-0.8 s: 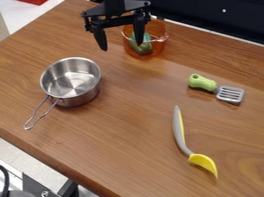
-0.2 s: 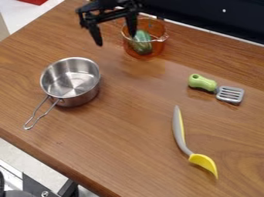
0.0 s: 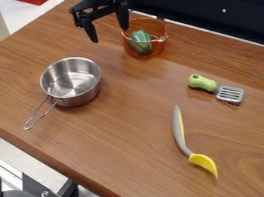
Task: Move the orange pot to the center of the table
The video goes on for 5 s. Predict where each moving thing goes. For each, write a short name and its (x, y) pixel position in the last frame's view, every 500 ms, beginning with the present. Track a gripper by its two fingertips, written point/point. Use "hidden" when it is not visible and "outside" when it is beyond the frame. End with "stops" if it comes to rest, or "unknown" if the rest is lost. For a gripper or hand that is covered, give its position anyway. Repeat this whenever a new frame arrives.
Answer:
orange transparent pot: (145, 38) (145, 38) (144, 38) (141, 38) (139, 36) (137, 34) (125, 59) (125, 91) (125, 112) (125, 114) (125, 114)
green bell pepper: (141, 42) (141, 42) (141, 42) (138, 43) (136, 41) (133, 39) (122, 63) (121, 94) (122, 114) (125, 117) (125, 117)
black robot gripper: (96, 42)/(125, 30) (106, 50)/(130, 36) (110, 56)/(133, 43) (117, 54)/(128, 47) (119, 51)/(125, 48) (113, 48)/(119, 45) (93, 69)/(102, 67) (92, 95)/(101, 95) (90, 112)/(101, 113) (86, 112)/(106, 115) (76, 95)/(111, 100)

